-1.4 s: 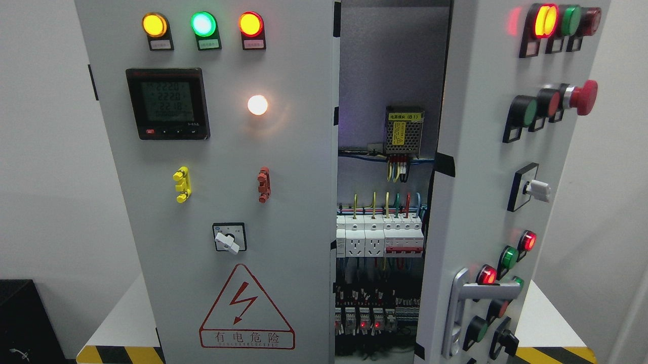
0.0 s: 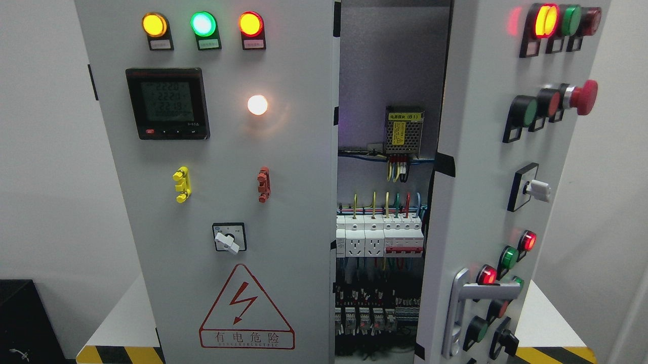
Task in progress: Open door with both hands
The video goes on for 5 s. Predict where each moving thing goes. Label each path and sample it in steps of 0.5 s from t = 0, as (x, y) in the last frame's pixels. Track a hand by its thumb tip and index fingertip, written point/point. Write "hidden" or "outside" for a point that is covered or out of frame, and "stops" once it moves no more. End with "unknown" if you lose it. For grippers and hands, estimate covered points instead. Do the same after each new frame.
left robot hand: outside outside outside outside outside (215, 363)/(275, 357) (223, 338)/(291, 314) (238, 280)/(315, 255) (255, 228)/(341, 205) (289, 177)/(370, 156) (352, 173)/(431, 159)

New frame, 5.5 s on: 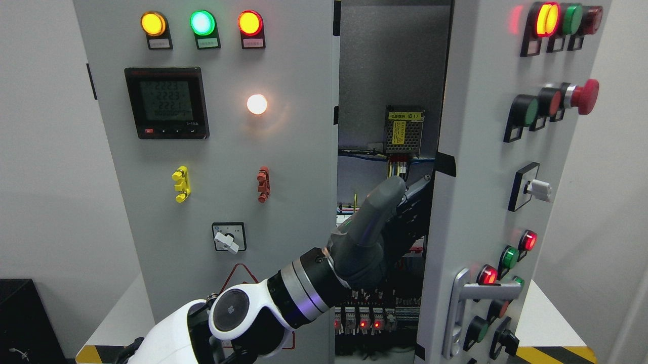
grey cabinet door with handle and push buttons: (502, 180) (517, 181) (553, 184) (579, 187) (596, 191) (602, 192) stops
left robot hand: (398, 179)/(458, 167) (427, 179)/(484, 170) (479, 196)/(536, 183) (543, 219)/(604, 205) (606, 238)/(647, 225) (647, 250)/(647, 238) (647, 259)/(647, 251) (647, 263)/(647, 257) (647, 265)/(647, 260) (647, 264)/(647, 259) (647, 256)/(647, 250)

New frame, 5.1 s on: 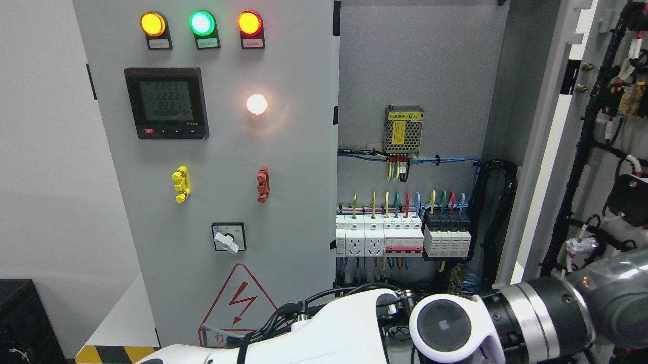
left robot hand: (647, 254)/(647, 248) (636, 236)/(647, 228) (560, 229)/(621, 225) (410, 260)/(482, 260) (333, 316)/(397, 317) outside outside outside outside outside outside

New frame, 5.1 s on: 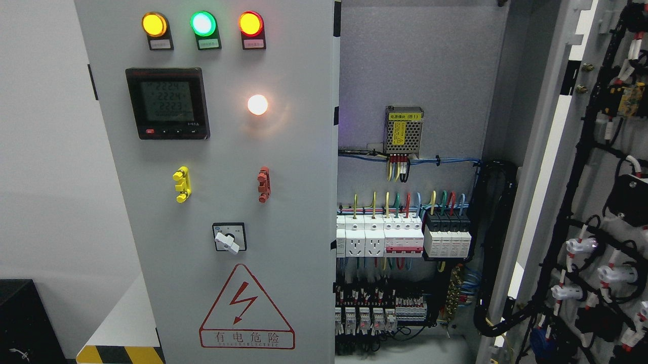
right robot hand: outside outside outside outside outside outside outside outside outside (442, 356)/(400, 325) (434, 335)/(392, 278)

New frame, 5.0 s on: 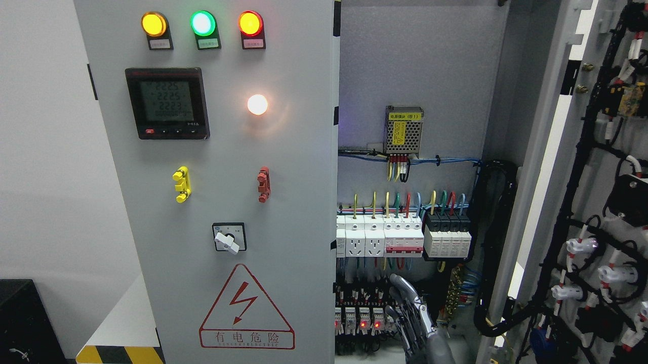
right robot hand: (434, 335)/(392, 277) (422, 276)/(385, 230) (414, 235)/(384, 198) (408, 216)/(382, 188) (405, 208)/(379, 186) (401, 204)/(373, 185) (396, 198)/(365, 183) (391, 195)/(357, 182) (386, 192)/(349, 181) (388, 188)/(349, 179) (391, 185)/(350, 178)

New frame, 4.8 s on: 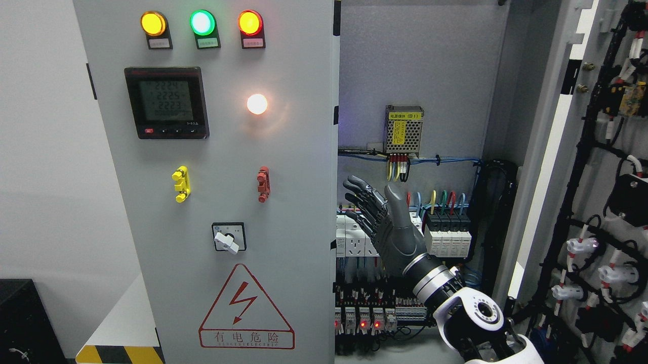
right robot hand: (390, 185)/(348, 178) (392, 186)/(352, 179) (390, 186)/(350, 180) (384, 187)/(343, 182) (379, 188)/(337, 183) (376, 187)/(333, 185) (374, 185)/(331, 186) (373, 186)/(329, 189) (371, 191)/(328, 192) (365, 198)/(323, 201) (356, 204)/(314, 210)

